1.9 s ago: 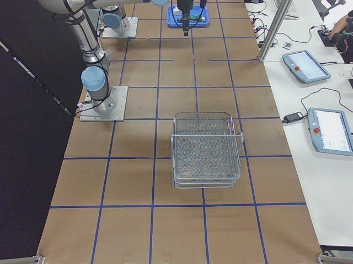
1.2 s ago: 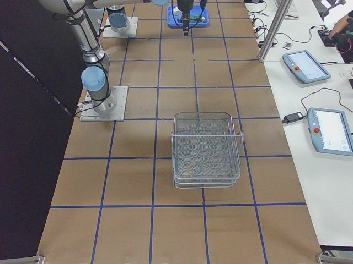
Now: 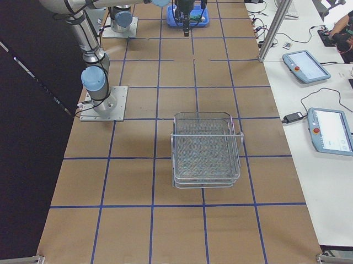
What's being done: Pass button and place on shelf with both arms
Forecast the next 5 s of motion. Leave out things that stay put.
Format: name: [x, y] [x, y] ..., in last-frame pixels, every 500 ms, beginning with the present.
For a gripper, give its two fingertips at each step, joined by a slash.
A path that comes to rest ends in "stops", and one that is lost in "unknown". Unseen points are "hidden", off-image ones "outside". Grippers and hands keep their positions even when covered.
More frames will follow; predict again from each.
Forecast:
right gripper: [186, 36]/[186, 32] [186, 37]/[186, 33] [187, 37]/[187, 33] [187, 37]/[187, 33] [188, 38]/[188, 34] [190, 42]/[190, 38] [188, 47]/[188, 43] [183, 46]/[183, 42] [179, 43]/[179, 37] [180, 39]/[180, 33] [182, 37]/[182, 32]

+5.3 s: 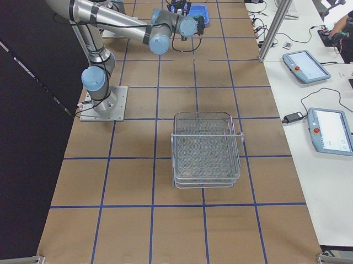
red push button: hidden hidden hidden hidden hidden hidden hidden [192, 53] [192, 75] [193, 94] [195, 110]
right gripper: [183, 38]/[183, 32] [183, 36]/[183, 30] [182, 34]/[182, 28] [182, 32]/[182, 27] [184, 32]/[184, 28] [185, 32]/[185, 28] [189, 42]/[188, 38] [192, 52]/[192, 48] [193, 76]/[192, 73] [195, 95]/[193, 92] [198, 110]/[195, 107]

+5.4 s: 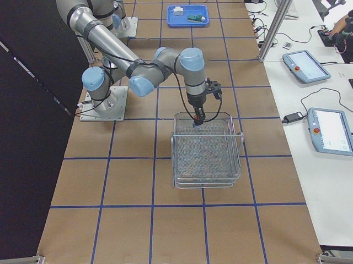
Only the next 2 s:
red push button: [197, 122] [203, 126] stops
right gripper: [200, 123]/[197, 119] [203, 128]/[203, 124] [205, 115]/[207, 111] [206, 91]/[208, 87] [207, 67]/[210, 62]

